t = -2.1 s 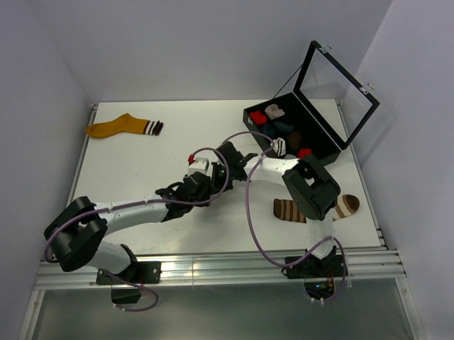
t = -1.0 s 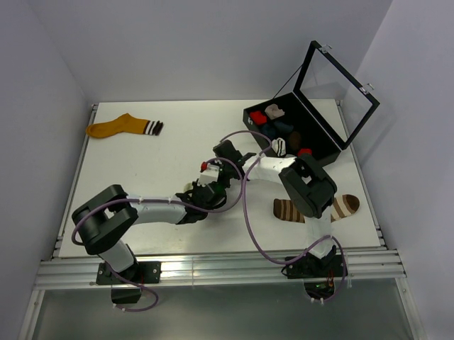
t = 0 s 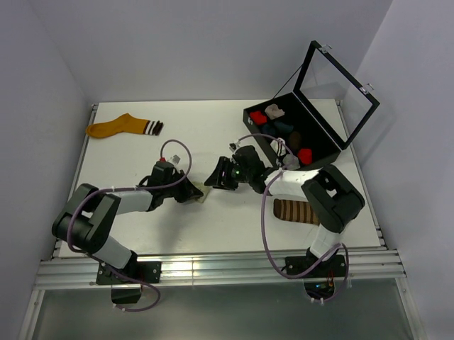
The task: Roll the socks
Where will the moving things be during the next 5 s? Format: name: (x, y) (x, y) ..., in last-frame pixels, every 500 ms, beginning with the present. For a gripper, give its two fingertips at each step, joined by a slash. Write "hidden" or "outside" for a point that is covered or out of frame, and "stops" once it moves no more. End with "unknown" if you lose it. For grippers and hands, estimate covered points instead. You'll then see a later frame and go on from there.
robot's left gripper: (202, 194)/(202, 194) (204, 195)/(204, 195) (201, 195)/(203, 194) (201, 188)/(209, 188) (206, 193)/(215, 194) (207, 194)/(212, 196) (209, 194)/(209, 194) (203, 192)/(203, 192) (201, 193)/(201, 193) (202, 193)/(202, 193) (191, 189)/(200, 186)
robot's right gripper: (205, 183)/(212, 186) (202, 190)/(209, 192) (206, 191)/(206, 191) (209, 189)/(209, 189) (211, 191)/(211, 191) (210, 191)/(210, 191) (207, 190)/(211, 191) (206, 179)/(214, 182) (204, 189)/(211, 192) (204, 189)/(204, 189) (207, 187)/(207, 187)

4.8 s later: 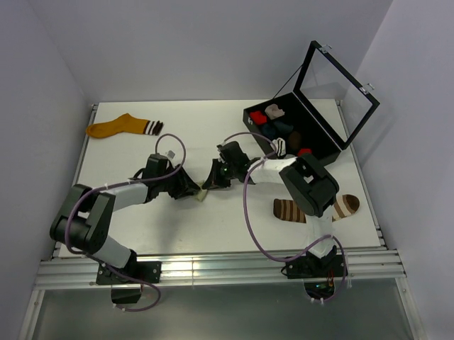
robot's left gripper: (193, 192)/(199, 188) (200, 188)/(210, 188) (203, 192)/(211, 194) (208, 194)/(208, 194) (202, 193)/(202, 193) (200, 194)/(200, 194) (200, 196)/(200, 196) (191, 196)/(198, 192) (202, 186)/(212, 186) (204, 192)/(213, 194) (206, 191)/(206, 191)

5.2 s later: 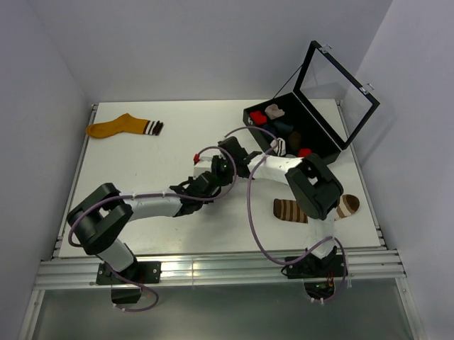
cream rolled sock: hidden (199, 188) (197, 192) (198, 193) (201, 192) (209, 192) (249, 170) (302, 141) (321, 139) (323, 150) (322, 151)
robot's left gripper: (206, 192)/(206, 192) (198, 191)/(198, 191) (195, 195)/(195, 195) (196, 195)/(196, 195) (197, 194)/(197, 194) (186, 196)/(192, 189) (140, 171)/(158, 159) (100, 177)/(124, 161) (100, 182)/(124, 168) stops
robot's right gripper: (207, 185)/(209, 186) (201, 178)/(209, 180) (196, 187)/(205, 188) (192, 189)/(201, 188) (193, 189)/(197, 188) (199, 187)/(199, 187) (233, 168)/(235, 168) (303, 134)/(304, 135) (323, 131)/(324, 131) (324, 145)/(325, 145) (322, 152)/(324, 152)

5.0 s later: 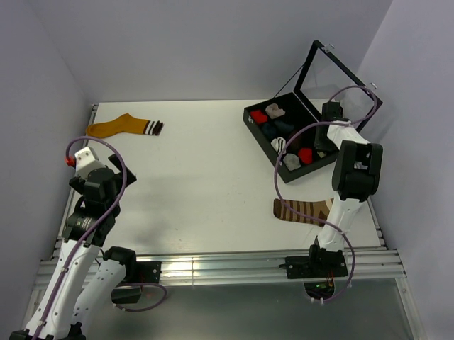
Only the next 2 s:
robot's left gripper: (99, 182)/(124, 167) (99, 182)/(124, 167) (100, 178)/(125, 164) (72, 144)/(100, 127) (45, 140)/(75, 119)
robot's right gripper: (322, 152)/(323, 152) (316, 149)/(326, 151) (330, 115)/(347, 122) (369, 98)/(401, 112) (384, 119)/(418, 134)

